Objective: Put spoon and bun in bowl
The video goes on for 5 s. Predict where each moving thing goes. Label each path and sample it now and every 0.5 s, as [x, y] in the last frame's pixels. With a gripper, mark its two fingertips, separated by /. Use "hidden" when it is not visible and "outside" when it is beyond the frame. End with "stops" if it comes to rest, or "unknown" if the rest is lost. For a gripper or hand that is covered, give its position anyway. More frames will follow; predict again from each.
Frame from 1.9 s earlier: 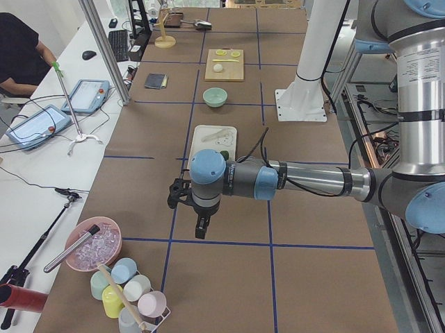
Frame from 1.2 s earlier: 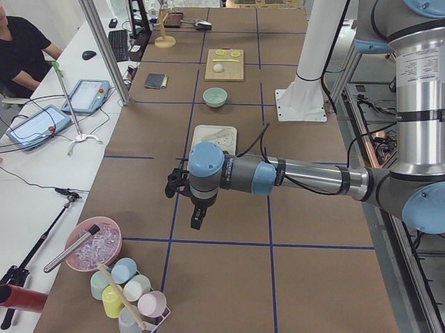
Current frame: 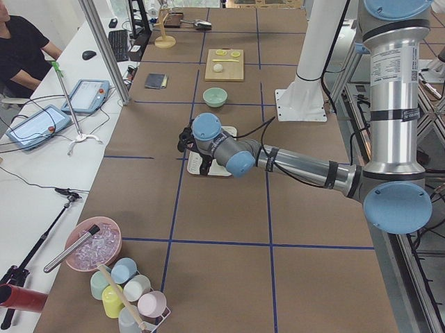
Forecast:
white spoon: hidden hidden [215, 135] [215, 135] [215, 135] [215, 135] [216, 129] [216, 119] [213, 103] [209, 87] [208, 92]
robot's left gripper: [206, 171]/[214, 151] [216, 131]/[215, 114] [218, 128]/[214, 115] [213, 138]/[209, 126] [213, 143]/[209, 133] [215, 143]/[212, 133] [214, 136]/[213, 134] [212, 120]/[212, 117] [209, 93]/[210, 91] [208, 89]/[208, 87] [208, 95]/[209, 91]
robot's right gripper: [225, 8]/[224, 3] [224, 9]/[222, 4] [225, 11]/[223, 6] [225, 12]/[223, 8] [225, 13]/[223, 8] [226, 13]/[223, 9] [226, 13]/[223, 9] [225, 14]/[223, 9] [225, 14]/[222, 10] [225, 16]/[222, 12] [224, 21]/[221, 18]

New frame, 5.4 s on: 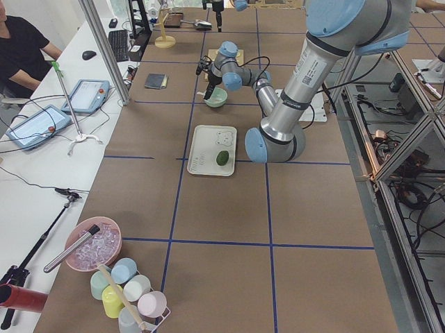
robot's left gripper: [206, 99]/[210, 89] [202, 103]/[206, 92] [202, 107]/[206, 95] [202, 108]/[206, 97] [202, 110]/[206, 98] [203, 112]/[207, 100] [203, 114]/[207, 102] [202, 115]/[207, 103] [200, 118]/[205, 106] [186, 129]/[194, 117] [168, 152]/[182, 140]
robot's right gripper: [221, 32]/[220, 28] [216, 54]/[217, 49] [217, 66]/[219, 60] [220, 69]/[221, 64] [220, 68]/[220, 67] [216, 70]/[216, 69] [218, 82]/[218, 82] [218, 91]/[218, 90] [214, 88]/[217, 82] [209, 56]/[212, 51] [211, 27]/[211, 22]

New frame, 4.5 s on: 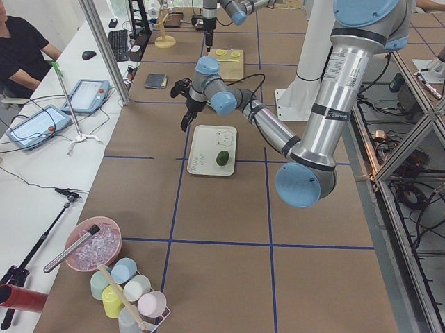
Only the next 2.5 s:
robot's left gripper: [185, 130]/[194, 118] [167, 153]/[182, 141] [171, 200]/[187, 183] [199, 226]/[211, 204] [206, 229]/[217, 207] [201, 221]/[213, 200]
robot's right gripper: [209, 55]/[211, 49] [211, 26]/[211, 21] [219, 8]/[218, 3] [227, 4]/outside stops

